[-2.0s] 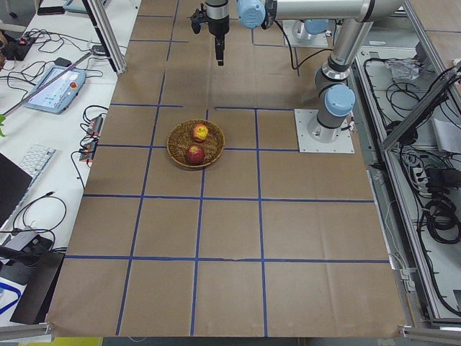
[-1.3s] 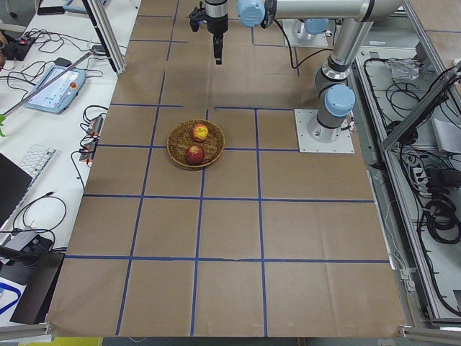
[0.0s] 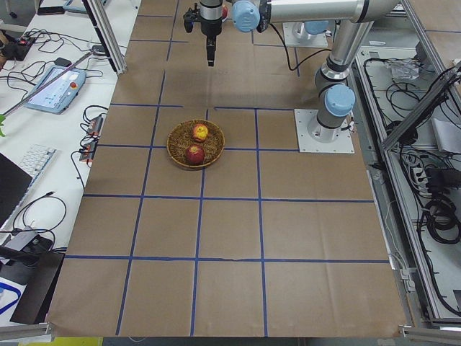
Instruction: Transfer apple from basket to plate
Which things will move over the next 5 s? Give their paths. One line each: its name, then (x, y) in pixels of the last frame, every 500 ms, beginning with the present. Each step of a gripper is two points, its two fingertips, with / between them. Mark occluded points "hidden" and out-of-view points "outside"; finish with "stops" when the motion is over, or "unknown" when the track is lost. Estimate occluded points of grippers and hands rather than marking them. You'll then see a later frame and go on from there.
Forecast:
yellow-red apple: (200, 132) (200, 132) (200, 132) (200, 132) (200, 132) (200, 132) (201, 133) (201, 121) (201, 98) (201, 76) (203, 72)
robot's left gripper: (212, 68)/(212, 54) (207, 83)/(208, 69) (197, 108)/(199, 93) (188, 129)/(192, 114) (193, 138)/(197, 122) (196, 141)/(199, 125) (197, 142)/(200, 129) (197, 134)/(198, 125) (197, 102)/(197, 94) (198, 78)/(197, 72) (197, 67)/(196, 60)

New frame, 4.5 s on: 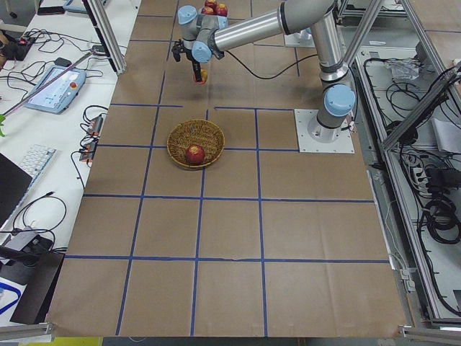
yellow-red apple: (201, 76) (203, 72) (204, 69) stops
robot's left gripper: (198, 79)/(197, 72) (197, 67)/(196, 60) (203, 71)/(202, 65) (204, 72)/(203, 65) (205, 72)/(203, 62) (198, 65)/(198, 53) (206, 59)/(208, 46) (218, 75)/(220, 60) (226, 68)/(229, 53) (228, 68)/(230, 53) (230, 66)/(231, 52)
robot's right gripper: outside outside outside outside outside outside (209, 5)/outside (204, 30)/(205, 19) (202, 55)/(203, 44) (204, 68)/(204, 57) (204, 69)/(204, 58)

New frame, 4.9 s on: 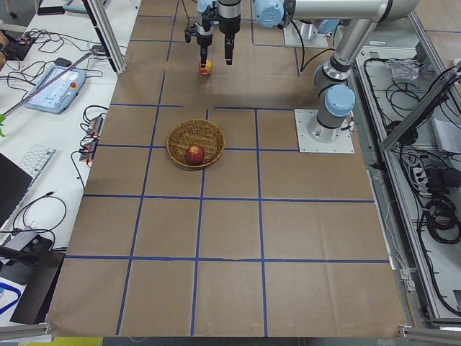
yellow-red apple: (205, 67) (205, 67) (202, 58) (200, 44) (202, 15) (205, 6) (209, 3) stops
robot's right gripper: (203, 68)/(204, 57) (205, 73)/(205, 62) (204, 71)/(204, 64) (199, 49)/(200, 42) (203, 15)/(202, 9) (209, 1)/outside (212, 3)/outside (212, 3)/outside (213, 4)/outside outside outside

